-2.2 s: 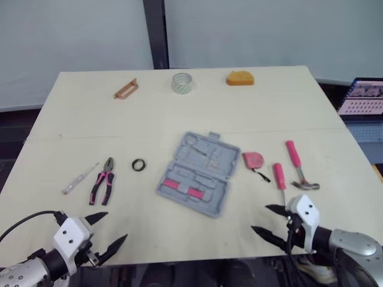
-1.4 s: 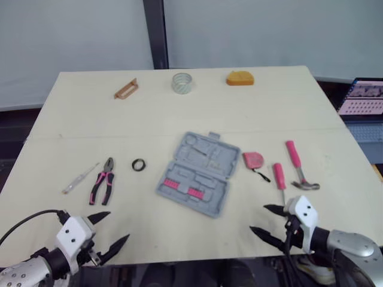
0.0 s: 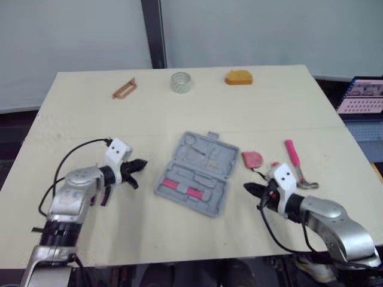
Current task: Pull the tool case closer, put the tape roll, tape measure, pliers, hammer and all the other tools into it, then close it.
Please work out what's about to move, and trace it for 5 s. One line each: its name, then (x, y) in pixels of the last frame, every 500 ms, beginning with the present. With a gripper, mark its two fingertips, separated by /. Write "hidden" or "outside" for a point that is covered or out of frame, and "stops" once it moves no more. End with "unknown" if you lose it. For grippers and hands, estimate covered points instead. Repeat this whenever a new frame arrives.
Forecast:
grey tool case: (198, 174) (198, 174) (198, 174) (196, 174) (197, 177) (194, 184) (195, 199) (197, 211) (199, 217) (200, 221) (201, 225)
left gripper: (147, 161)/(147, 163) (160, 160)/(160, 161) (166, 162)/(166, 164) (169, 160)/(169, 162) (171, 163)/(171, 164) (170, 173)/(170, 175) (167, 191)/(167, 193) (166, 205)/(166, 207) (167, 211)/(167, 213) (168, 216)/(168, 218) (167, 219)/(167, 221)
right gripper: (244, 185)/(244, 187) (239, 183)/(239, 185) (233, 182)/(233, 184) (228, 183)/(228, 184) (227, 181)/(227, 183) (225, 184)/(225, 186) (224, 195)/(224, 197) (225, 205)/(225, 206) (227, 210)/(227, 212) (229, 213)/(229, 215) (231, 215)/(231, 217)

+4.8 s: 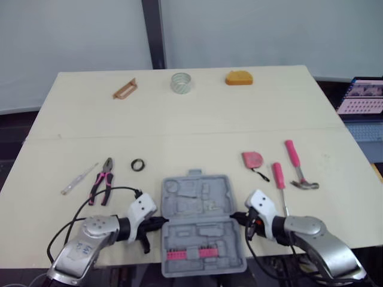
left gripper: (169, 219)/(169, 221) (164, 218)/(164, 220) (160, 217)/(160, 219) (148, 217)/(151, 224) (127, 220)/(135, 238) (110, 224)/(123, 252) (107, 209)/(117, 239) (112, 169)/(121, 196) (130, 156)/(138, 181) (136, 159)/(140, 184) (141, 163)/(141, 183)
right gripper: (230, 215)/(230, 217) (234, 214)/(234, 216) (238, 213)/(238, 215) (245, 213)/(243, 219) (257, 214)/(251, 230) (266, 210)/(256, 235) (261, 195)/(248, 223) (257, 195)/(246, 224) (259, 193)/(248, 221) (262, 195)/(251, 223) (265, 197)/(254, 225)

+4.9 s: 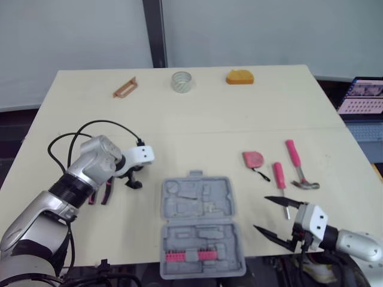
black tape roll: (138, 165) (138, 167) (138, 167) (144, 167) (158, 173) (171, 178) (171, 181) (171, 184) (171, 185) stops
left gripper: (141, 161)/(141, 186) (140, 169)/(140, 173) (140, 169)/(140, 174) (145, 171)/(145, 175) (158, 177)/(158, 180) (171, 182)/(171, 185) (172, 184)/(171, 188) (172, 186)/(171, 191) (174, 184)/(174, 189) (179, 177)/(180, 185) (182, 171)/(184, 182)
right gripper: (264, 197)/(253, 225) (268, 197)/(256, 225) (264, 194)/(252, 222) (260, 191)/(248, 219) (254, 193)/(242, 221) (248, 196)/(236, 224) (246, 193)/(233, 221) (248, 192)/(235, 219) (252, 195)/(239, 221) (252, 197)/(239, 224) (251, 199)/(238, 227)

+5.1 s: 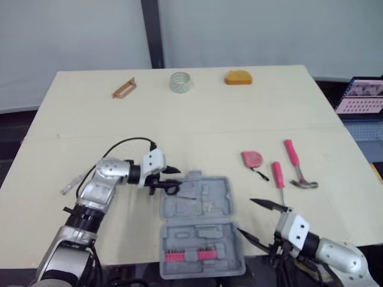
left gripper: (181, 172)/(183, 182) (176, 180)/(178, 191) (176, 182)/(178, 193) (175, 182)/(177, 193) (145, 172)/(150, 183) (123, 216)/(130, 225) (127, 225)/(135, 233) (125, 223)/(139, 236) (136, 204)/(149, 234) (148, 192)/(158, 221) (151, 190)/(161, 221)
right gripper: (250, 199)/(237, 228) (244, 185)/(230, 213) (242, 178)/(228, 208) (241, 185)/(227, 214) (259, 198)/(244, 221) (277, 210)/(260, 230) (278, 203)/(259, 221) (271, 198)/(253, 217) (279, 178)/(256, 191) (266, 169)/(248, 180) (258, 165)/(243, 174)

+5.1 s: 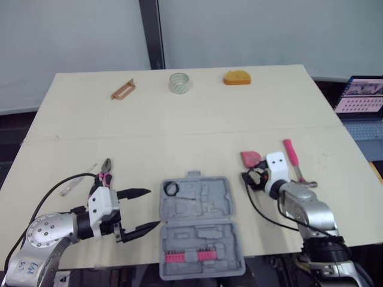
grey tool case: (200, 227) (200, 227) (200, 227) (200, 227) (200, 227) (200, 227) (198, 227) (191, 227) stops
pink tape measure: (253, 160) (251, 160) (252, 165) (252, 191) (254, 212) (254, 219) stops
left gripper: (151, 191)/(161, 221) (151, 190)/(160, 221) (154, 194)/(162, 225) (157, 198)/(162, 232) (161, 206)/(162, 242) (162, 208)/(162, 244) (161, 208)/(162, 245) (162, 207)/(164, 244) (164, 208)/(166, 244) (163, 209)/(163, 248) (160, 211)/(161, 251)
right gripper: (257, 164)/(242, 173) (253, 169)/(250, 172) (254, 175)/(252, 177) (257, 203)/(254, 206) (258, 224)/(255, 227) (256, 232)/(253, 235) (256, 233)/(247, 238) (271, 228)/(243, 241) (282, 221)/(265, 240) (268, 206)/(266, 235) (254, 205)/(258, 235)

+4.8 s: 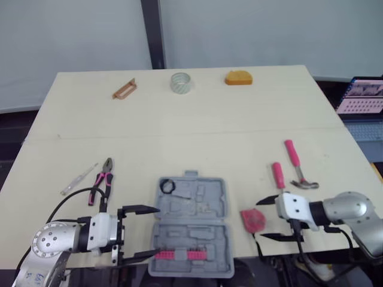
pink tape measure: (253, 221) (253, 221) (254, 220) (254, 216) (248, 202) (224, 184) (218, 185) (212, 187) (209, 188) stops
left gripper: (160, 210)/(161, 251) (160, 213)/(161, 253) (158, 213)/(159, 254) (157, 212)/(159, 253) (154, 204)/(158, 243) (145, 193)/(152, 224) (145, 196)/(151, 227) (145, 199)/(151, 231) stops
right gripper: (256, 204)/(260, 235) (252, 205)/(256, 235) (250, 205)/(254, 234) (249, 204)/(251, 228) (245, 191)/(246, 214) (223, 174)/(222, 196) (218, 176)/(217, 196) (213, 178)/(211, 197) (210, 178)/(208, 196) (210, 177)/(209, 193) (210, 175)/(209, 189)

